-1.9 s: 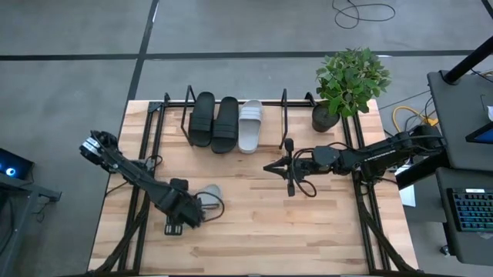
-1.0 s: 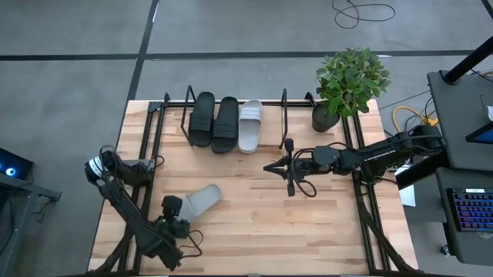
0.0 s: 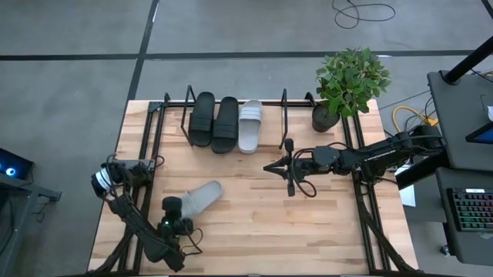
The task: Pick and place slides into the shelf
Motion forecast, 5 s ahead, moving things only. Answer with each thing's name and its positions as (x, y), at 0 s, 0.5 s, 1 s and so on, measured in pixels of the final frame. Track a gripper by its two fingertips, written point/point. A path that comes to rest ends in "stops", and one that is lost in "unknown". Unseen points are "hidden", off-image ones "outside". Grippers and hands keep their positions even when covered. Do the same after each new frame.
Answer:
white slide sandal: (199, 200) (202, 200) (209, 202) (219, 199) (222, 195) (225, 195) (226, 197) (226, 197) (228, 197) (231, 202) (231, 201)
robot's left gripper: (180, 210)/(179, 211) (179, 206)/(179, 206) (188, 202)/(188, 202) (199, 197)/(199, 197) (201, 191)/(201, 191) (198, 184)/(198, 184) (202, 189)/(202, 189) (203, 189)/(203, 189) (204, 189)/(204, 189) (206, 192)/(206, 192) (207, 192)/(207, 192)
robot's right gripper: (263, 168)/(263, 168) (263, 168)/(263, 168) (263, 168)/(263, 168) (263, 168)/(263, 168) (270, 184)/(270, 179) (277, 203)/(276, 196) (267, 197)/(266, 189) (265, 202)/(263, 192) (263, 211)/(260, 201) (259, 207)/(257, 196) (259, 208)/(257, 203)

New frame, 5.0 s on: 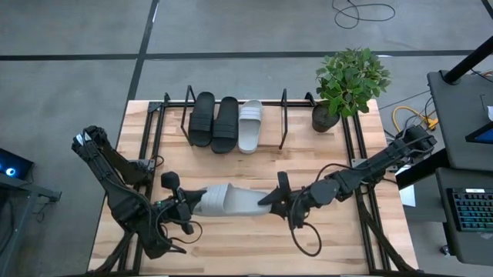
white slide sandal: (231, 201) (231, 201) (230, 190) (251, 156) (276, 117) (272, 117) (270, 119) (267, 123) (269, 124) stops
robot's left gripper: (207, 192)/(207, 192) (207, 191)/(207, 192) (200, 173)/(204, 186) (177, 142)/(187, 155) (188, 149)/(198, 160) (190, 145)/(200, 155) (185, 141)/(196, 151) stops
robot's right gripper: (259, 208)/(257, 203) (258, 205)/(257, 203) (257, 200)/(257, 197) (261, 173)/(261, 171) (278, 144)/(280, 143) (265, 144)/(266, 143) (266, 143)/(268, 142) (262, 144)/(264, 143) (264, 144)/(266, 143) (268, 142)/(269, 141) (268, 142)/(269, 141)

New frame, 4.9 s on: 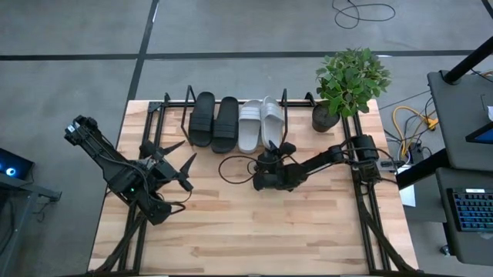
robot's left gripper: (186, 141)/(196, 152) (187, 143)/(196, 154) (187, 143)/(197, 154) (187, 143)/(197, 154) (187, 143)/(197, 154) (205, 165)/(206, 169) (228, 186)/(228, 186) (218, 129)/(218, 129) (179, 128)/(179, 128) (176, 138)/(176, 138) (190, 149)/(190, 149)
robot's right gripper: (268, 141)/(269, 140) (266, 145)/(269, 143) (260, 156)/(265, 149) (260, 156)/(264, 149) (239, 184)/(239, 176) (247, 192)/(247, 192) (265, 172)/(265, 172) (289, 163)/(289, 163) (294, 160)/(294, 160) (294, 159)/(294, 159) (292, 165)/(292, 165)

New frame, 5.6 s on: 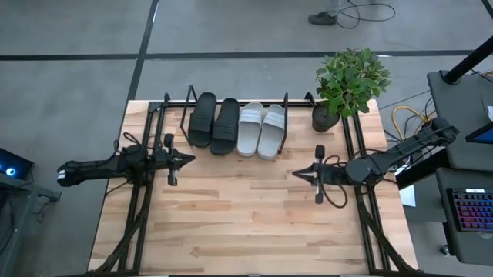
robot's right gripper: (292, 174)/(292, 174) (303, 169)/(303, 169) (308, 156)/(308, 156) (314, 159)/(314, 159) (311, 163)/(311, 163) stops

